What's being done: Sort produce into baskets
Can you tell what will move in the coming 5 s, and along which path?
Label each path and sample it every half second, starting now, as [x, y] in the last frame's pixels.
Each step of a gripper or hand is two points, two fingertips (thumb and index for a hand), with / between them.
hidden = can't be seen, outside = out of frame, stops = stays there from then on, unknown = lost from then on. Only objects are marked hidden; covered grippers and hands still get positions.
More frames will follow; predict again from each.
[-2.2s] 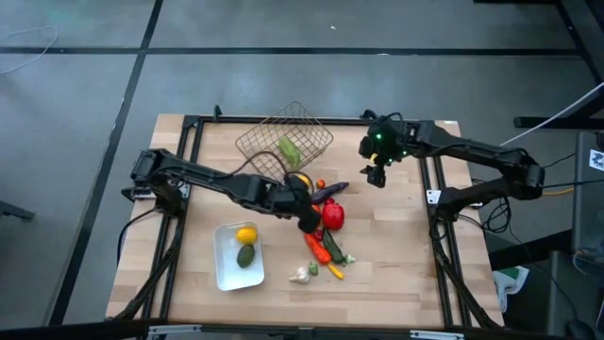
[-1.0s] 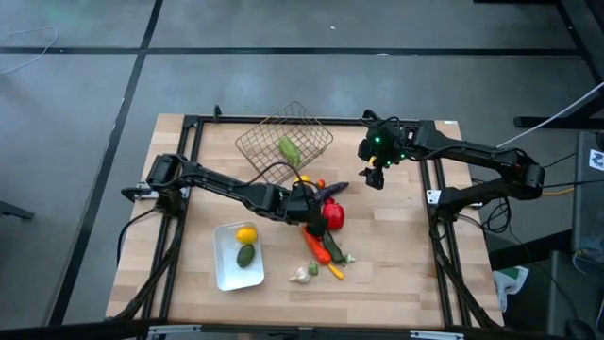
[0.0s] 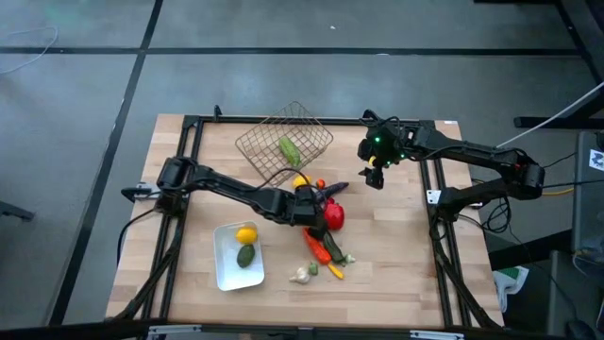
robot's left gripper: [302, 208]/[320, 221] [303, 211]/[319, 224] [306, 211]/[318, 222] [301, 208]/[310, 223] [272, 217]/[280, 234] [257, 246]/[270, 261] [241, 262]/[255, 275] [238, 263]/[250, 278] [238, 261]/[250, 275] [240, 263]/[253, 277] [239, 259]/[255, 274]

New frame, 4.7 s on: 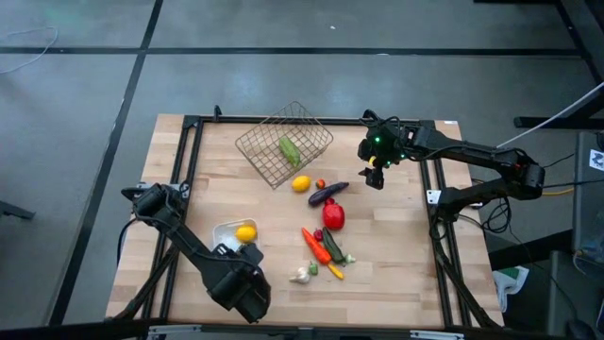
robot's left gripper: [239, 262]/[253, 275] [238, 258]/[255, 278] [259, 261]/[276, 281] [292, 259]/[301, 283] [299, 262]/[305, 286] [302, 262]/[306, 282] [303, 265]/[305, 276] [303, 241]/[305, 252] [302, 165]/[305, 175] [285, 129]/[291, 136] [285, 135]/[291, 142]

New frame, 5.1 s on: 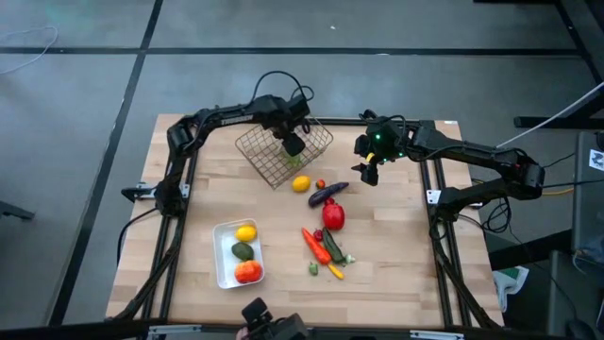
purple eggplant: [327, 194] [327, 194] [327, 194] [327, 194] [327, 194] [327, 194] [327, 194] [327, 194] [328, 192] [322, 174] [308, 148]
hand on the left: [253, 338]/[244, 329] [254, 336]/[245, 326] [257, 332]/[248, 320] [262, 328]/[252, 313] [270, 328]/[262, 312] [274, 331]/[266, 317] [268, 338]/[261, 330] outside outside outside outside
robot's left gripper: [285, 135]/[291, 142] [285, 136]/[290, 143] [288, 132]/[293, 139] [293, 124]/[300, 134] [301, 116]/[308, 128] [307, 111]/[312, 123] [299, 123]/[302, 136] [297, 132]/[299, 145] [285, 140]/[288, 153] [287, 151]/[290, 163] [296, 157]/[298, 170]
robot's right gripper: [352, 168]/[355, 153] [352, 168]/[355, 153] [352, 168]/[355, 153] [352, 168]/[355, 153] [350, 176]/[350, 161] [344, 186]/[341, 173] [339, 192]/[335, 179] [340, 192]/[337, 183] [343, 188]/[341, 183] [338, 170]/[337, 164] [325, 136]/[325, 129]

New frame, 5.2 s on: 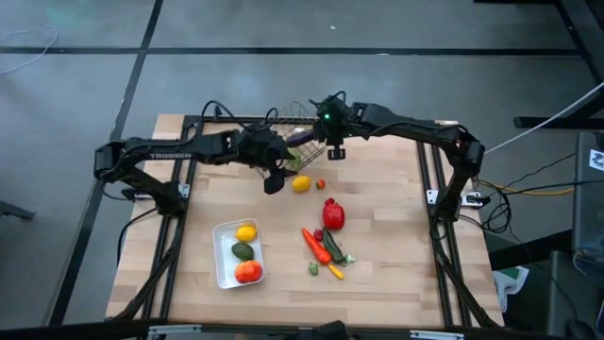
purple eggplant: [303, 138] [291, 136] [285, 137] [282, 141] [281, 145] stops
robot's left gripper: [297, 161]/[298, 174] [299, 169]/[299, 183] [301, 169]/[301, 183] [301, 169]/[302, 183] [301, 169]/[302, 183] [301, 169]/[302, 183] [301, 169]/[302, 183] [301, 169]/[302, 183] [301, 169]/[301, 183] [302, 179]/[301, 193] [302, 184]/[301, 198]
robot's right gripper: [323, 135]/[323, 128] [306, 132]/[306, 126] [296, 133]/[296, 127] [296, 137]/[296, 130] [298, 137]/[299, 123] [307, 133]/[307, 119] [332, 144]/[334, 128] [344, 194]/[346, 179] [351, 232]/[355, 217] [354, 257]/[354, 240] [350, 262]/[350, 245]

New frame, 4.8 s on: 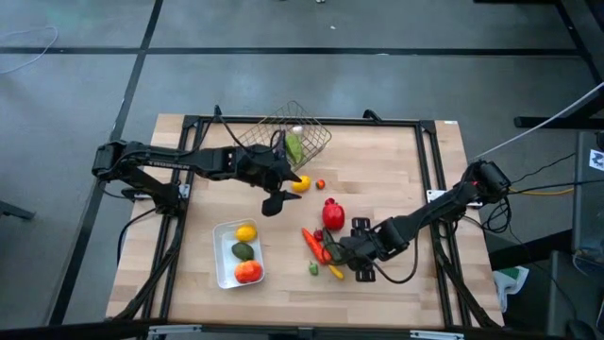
robot's left gripper: [302, 183]/[301, 197] [302, 184]/[301, 198] [302, 184]/[301, 198] [302, 184]/[301, 198] [302, 184]/[301, 198] [302, 184]/[301, 198] [296, 182]/[294, 197] [288, 184]/[285, 200] stops
robot's right gripper: [350, 261]/[350, 245] [348, 263]/[348, 247] [347, 266]/[346, 251] [348, 263]/[347, 255] [348, 263]/[348, 255] [342, 235]/[341, 227] [320, 177]/[320, 169] [299, 131]/[300, 124] [299, 137]/[301, 131] [298, 143]/[300, 134] [303, 141]/[305, 130]

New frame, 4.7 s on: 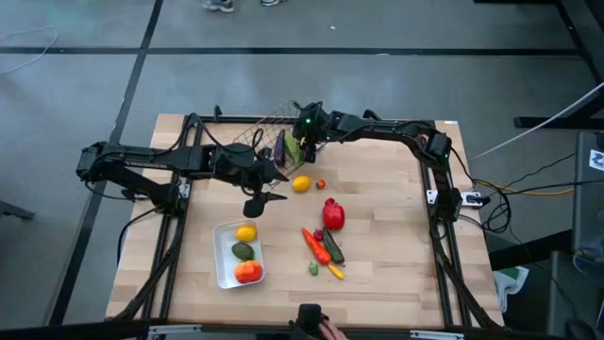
orange carrot: [316, 246] [316, 246] [316, 246] [316, 246] [317, 246] [319, 245] [321, 244] [318, 223] [314, 202] [301, 139] [292, 127]
dark green cucumber: [332, 246] [332, 246] [332, 246] [332, 246] [333, 246] [336, 242] [340, 239] stops
robot's left gripper: [289, 182]/[286, 198] [292, 180]/[289, 196] [306, 197]/[303, 213] [314, 225]/[309, 239] [313, 229]/[308, 242] [311, 232]/[306, 244] [310, 236]/[308, 241] [310, 232]/[308, 237] [302, 199]/[301, 205] [288, 141]/[289, 147] [279, 132]/[281, 136]
robot's right gripper: [298, 143]/[300, 133] [306, 131]/[309, 120] [326, 144]/[328, 130] [347, 183]/[346, 168] [350, 202]/[348, 187] [352, 210]/[350, 194] [356, 216]/[357, 202] [352, 223]/[355, 211] stops

